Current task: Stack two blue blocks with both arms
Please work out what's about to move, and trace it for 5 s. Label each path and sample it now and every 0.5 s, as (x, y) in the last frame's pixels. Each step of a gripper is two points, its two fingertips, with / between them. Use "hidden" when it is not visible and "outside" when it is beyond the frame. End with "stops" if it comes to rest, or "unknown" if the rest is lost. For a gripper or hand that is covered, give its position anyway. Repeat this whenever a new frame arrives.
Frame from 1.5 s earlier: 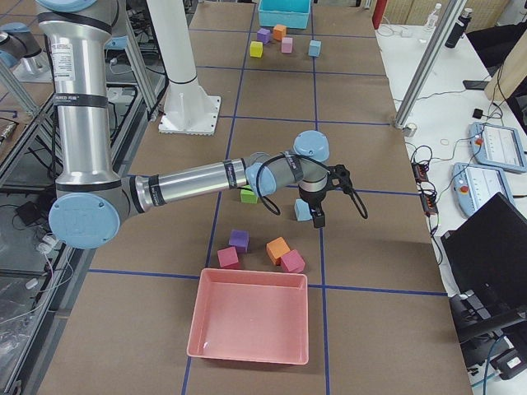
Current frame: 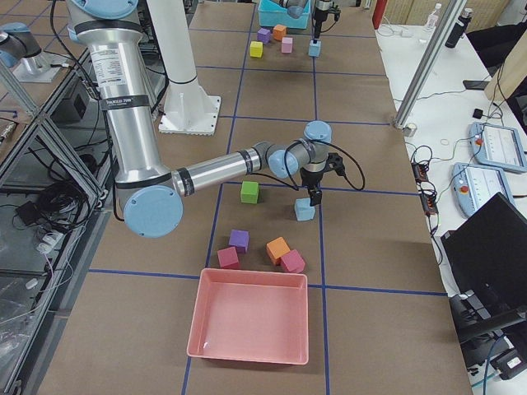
light blue block: (304, 209) (304, 209) (304, 209) (304, 209) (304, 209) (304, 209) (304, 209) (304, 207) (304, 173) (304, 140) (301, 121)
left gripper: (316, 205)/(313, 197) (317, 206)/(313, 198) (317, 207)/(313, 198) (316, 209)/(312, 201) (315, 212)/(311, 203) (315, 214)/(310, 205) (314, 214)/(307, 205) (313, 210)/(306, 202) (312, 176)/(306, 168) (311, 144)/(306, 135) (306, 124)/(303, 117)
right gripper: (315, 44)/(316, 39) (315, 47)/(316, 42) (315, 49)/(316, 44) (315, 50)/(316, 45) (315, 51)/(316, 46) (315, 52)/(316, 46) (315, 52)/(316, 47) (316, 52)/(317, 47) (320, 49)/(321, 44) (324, 46)/(325, 42) (325, 49)/(326, 44)

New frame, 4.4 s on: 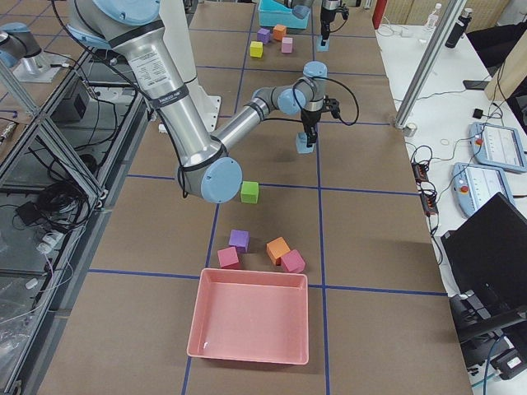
light blue block: (305, 143) (302, 124) (299, 111) stops
light blue block: (322, 44) (323, 46) (322, 50) (319, 55) (317, 59) hidden hidden hidden hidden hidden hidden
left gripper: (311, 146)/(306, 138) (306, 127)/(304, 119) (302, 114)/(301, 107) (300, 114)/(300, 107) (299, 114)/(299, 106) (308, 122)/(308, 114) (319, 131)/(318, 123) (329, 140)/(328, 132) (329, 141)/(328, 133) (332, 154)/(331, 146) (336, 172)/(335, 163)
right gripper: (324, 46)/(324, 41) (325, 49)/(325, 44) (324, 53)/(325, 48) (321, 58)/(322, 52) (320, 62)/(320, 56) (315, 70)/(315, 64) (310, 79)/(311, 73) (305, 88)/(306, 82) (302, 94)/(302, 89) (305, 82)/(306, 77) (312, 63)/(312, 58)

